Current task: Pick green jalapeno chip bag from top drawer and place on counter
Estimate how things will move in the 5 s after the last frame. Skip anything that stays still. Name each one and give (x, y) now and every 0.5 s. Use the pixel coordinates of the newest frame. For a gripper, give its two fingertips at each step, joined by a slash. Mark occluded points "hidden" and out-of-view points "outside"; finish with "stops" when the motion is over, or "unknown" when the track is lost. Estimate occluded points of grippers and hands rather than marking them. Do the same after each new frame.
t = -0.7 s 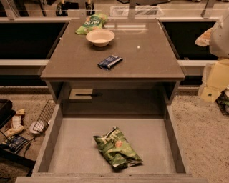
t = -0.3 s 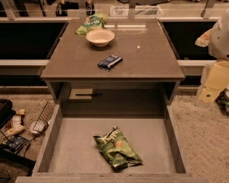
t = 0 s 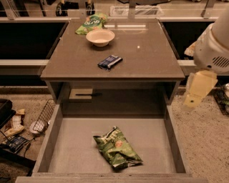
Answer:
green jalapeno chip bag: (117, 148) (117, 148) (117, 148) (117, 148) (117, 148) (117, 148) (117, 149) (117, 150) (114, 148) (112, 134) (120, 104)
robot gripper: (186, 109)/(185, 98) (154, 121)/(155, 108) (128, 139)/(131, 125) (109, 160)/(115, 144) (102, 164)/(111, 148) (101, 164)/(112, 148) (102, 162)/(112, 148) (105, 159)/(113, 148) (104, 152)/(110, 145) (105, 136)/(109, 132) (114, 107)/(116, 103)

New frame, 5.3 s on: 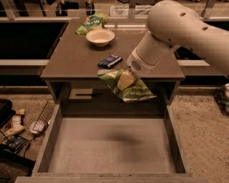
green jalapeno chip bag: (127, 85) (126, 81) (138, 59) (150, 39) (154, 29) (154, 23) (151, 26) (149, 30) (144, 40) stops
robot gripper: (119, 89)/(122, 85) (119, 85)/(121, 80) (131, 63)/(133, 58) (143, 42)/(144, 38) (147, 30)/(148, 27) (148, 25)/(149, 22) (146, 28)/(147, 24) (143, 29)/(144, 26) (136, 33)/(139, 27) (133, 33)/(137, 25) (137, 29)/(141, 21)

